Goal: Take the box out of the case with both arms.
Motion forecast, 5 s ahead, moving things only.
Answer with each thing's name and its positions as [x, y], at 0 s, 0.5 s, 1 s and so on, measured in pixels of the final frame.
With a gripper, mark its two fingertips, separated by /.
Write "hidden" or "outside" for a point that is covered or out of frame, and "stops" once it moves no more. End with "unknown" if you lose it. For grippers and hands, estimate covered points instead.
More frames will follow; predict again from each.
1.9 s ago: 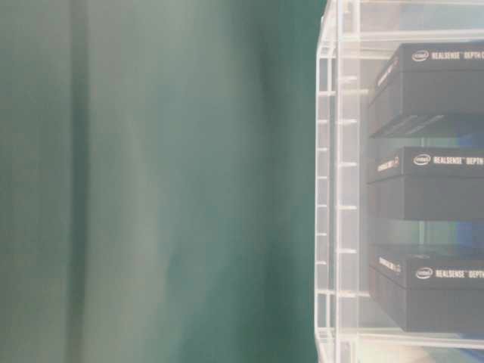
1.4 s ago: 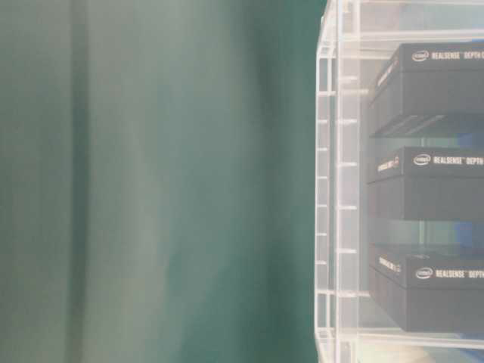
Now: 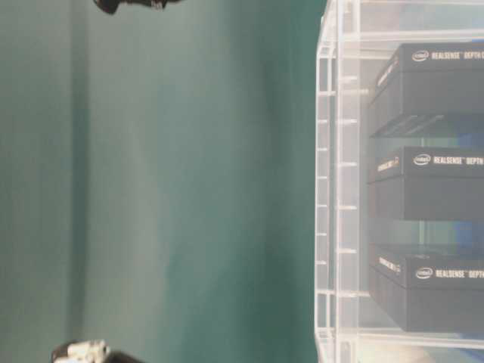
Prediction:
left gripper: outside [198, 306]/[209, 361] [203, 228]/[215, 296] [206, 224]/[217, 291] [208, 221]/[219, 288] [209, 219]/[220, 287] [209, 219]/[220, 287] [210, 220]/[220, 288] [210, 222]/[220, 290] [259, 238]/[264, 306] [312, 239]/[317, 307]
right gripper: outside [252, 53]/[261, 0] [245, 119]/[256, 56] [246, 128]/[256, 65] [246, 136]/[256, 74] [247, 141]/[256, 78] [247, 139]/[256, 77] [247, 139]/[256, 76] [247, 139]/[256, 76] [272, 139]/[280, 75] [311, 139]/[317, 75]

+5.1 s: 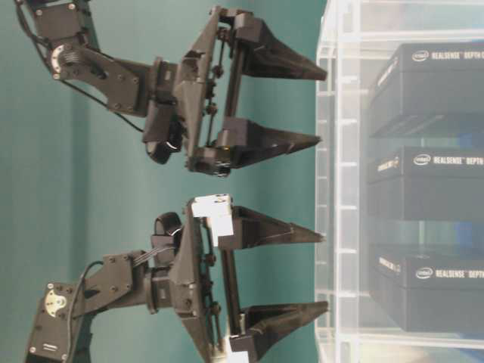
black RealSense box: [433, 90] [433, 90] [433, 94] [433, 97] [433, 100] [433, 95] [415, 98] [342, 104] [254, 108] [204, 105] [202, 104]
black RealSense box: [433, 286] [433, 286] [433, 282] [433, 281] [433, 288] [433, 291] [416, 289] [351, 279] [248, 281] [179, 290] [178, 291]
left gripper: [324, 238]/[328, 306] [371, 240]/[372, 309] [387, 239]/[387, 306] [390, 239]/[390, 306] [390, 245]/[390, 311] [390, 252]/[389, 314] [362, 249]/[361, 311] [298, 239]/[300, 302] [204, 242]/[208, 305] [142, 252]/[145, 317] [141, 253]/[144, 318]
right gripper: [321, 139]/[326, 76] [360, 139]/[363, 74] [380, 142]/[382, 76] [389, 144]/[392, 79] [389, 144]/[392, 80] [388, 137]/[392, 75] [363, 137]/[368, 77] [298, 143]/[305, 83] [216, 144]/[225, 85] [165, 139]/[175, 80] [163, 138]/[173, 79]

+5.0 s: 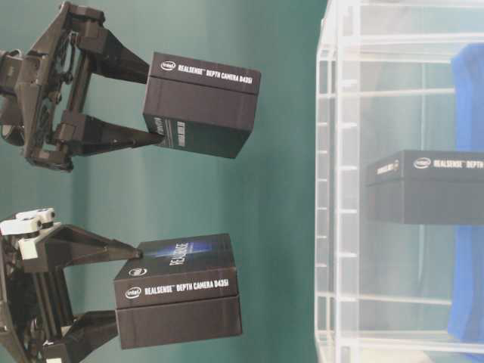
black RealSense box: [202, 104] [202, 104] [202, 104] [202, 105] [200, 103] [192, 87] [172, 65] [140, 35] [121, 11] [122, 9] [122, 7]
black RealSense box: [178, 291] [178, 291] [178, 291] [178, 291] [176, 293] [169, 301] [144, 325] [112, 356] [102, 361] stops
left gripper: [141, 253]/[144, 318] [141, 253]/[144, 318] [141, 253]/[144, 318] [141, 253]/[144, 318] [139, 254]/[142, 320] [128, 259]/[131, 330] [101, 274]/[103, 348] [56, 306]/[58, 361] [31, 331]/[33, 361] stops
right gripper: [163, 138]/[173, 79] [163, 138]/[173, 79] [163, 138]/[172, 79] [162, 139]/[172, 80] [161, 138]/[170, 78] [153, 129]/[162, 65] [131, 112]/[139, 37] [92, 82]/[100, 5] [65, 58]/[74, 0] [66, 56]/[75, 0] [66, 53]/[75, 0]

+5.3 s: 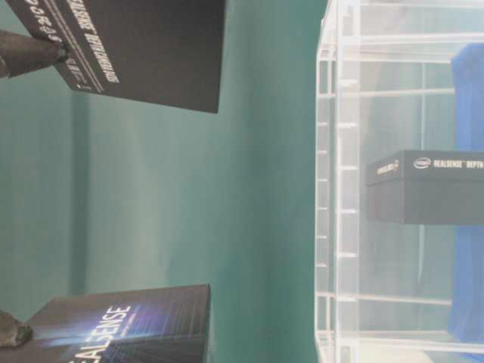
black RealSense box: [123, 5] [149, 2] [334, 8] hidden hidden hidden hidden hidden hidden hidden hidden
black RealSense box: [102, 361] [146, 361] [343, 361] hidden hidden hidden hidden hidden hidden hidden hidden
left gripper: [29, 333]/[32, 361] [75, 341]/[75, 361] [263, 336]/[262, 361] [365, 343]/[364, 361] [440, 353]/[440, 361] [482, 352]/[482, 361] [482, 334]/[482, 361] [455, 320]/[455, 361] [325, 316]/[327, 361] [196, 312]/[199, 361] [97, 309]/[102, 361]
right gripper: [67, 51]/[76, 0] [97, 50]/[106, 0] [264, 58]/[270, 0] [362, 54]/[366, 0] [439, 48]/[441, 0] [482, 46]/[482, 0] [482, 53]/[482, 0] [459, 58]/[461, 0] [351, 59]/[357, 0] [242, 61]/[253, 0] [159, 62]/[174, 0]

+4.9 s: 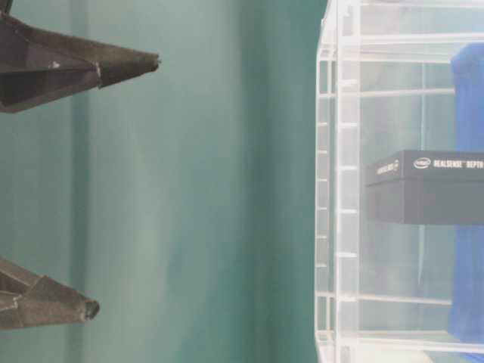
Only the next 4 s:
left gripper: [97, 309]/[102, 361] [94, 332]/[99, 361] outside outside outside outside outside outside outside
right gripper: [159, 62]/[174, 0] [145, 50]/[160, 0] outside outside outside outside outside outside outside

